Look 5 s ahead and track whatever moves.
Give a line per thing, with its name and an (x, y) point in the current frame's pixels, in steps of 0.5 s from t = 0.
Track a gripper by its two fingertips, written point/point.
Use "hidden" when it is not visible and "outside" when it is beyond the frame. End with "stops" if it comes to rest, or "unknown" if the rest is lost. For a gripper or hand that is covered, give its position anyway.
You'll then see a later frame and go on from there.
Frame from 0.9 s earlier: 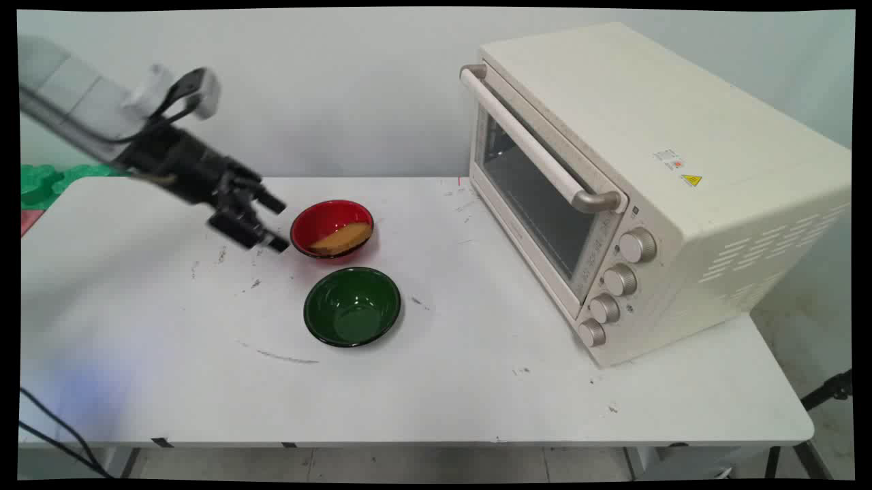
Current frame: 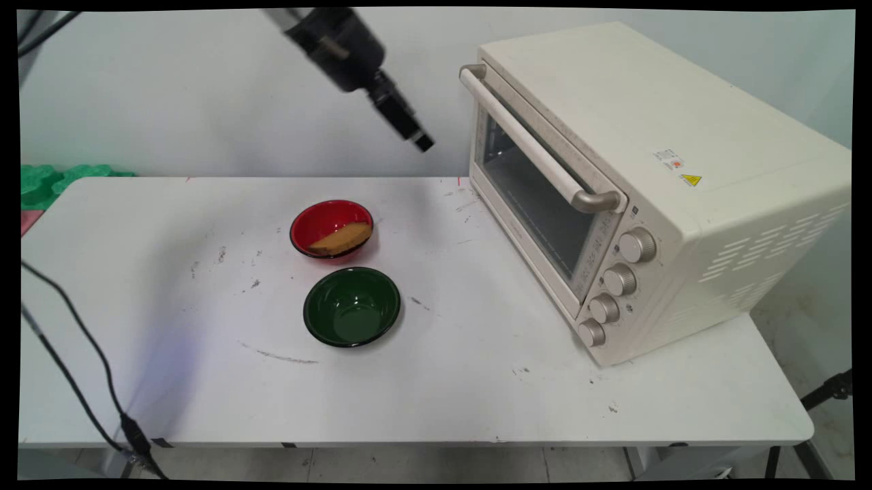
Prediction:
glass oven door with handle: (535, 182) (535, 182) (535, 182) (535, 182) (535, 182) (535, 182) (532, 184) (525, 187) (517, 191) (504, 198) (490, 207)
black robot gripper: (428, 147)/(424, 140) (483, 125)/(479, 119) (515, 113)/(510, 107) (525, 106)/(521, 100) (533, 104)/(529, 99) (535, 108)/(531, 103) (527, 119)/(522, 114) (511, 132)/(507, 126) (496, 145)/(492, 138) (472, 160)/(467, 153) (444, 176)/(440, 169)

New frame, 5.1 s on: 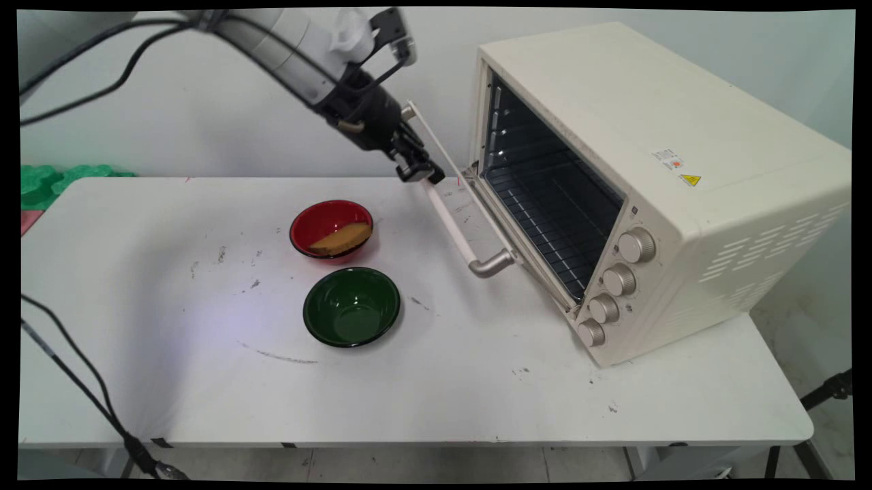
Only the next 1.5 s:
glass oven door with handle: (488, 208) (480, 215) (473, 222) (467, 227)
black robot gripper: (440, 178)/(436, 171) (427, 190)/(424, 183) (415, 203)/(412, 197) (404, 219)/(401, 212)

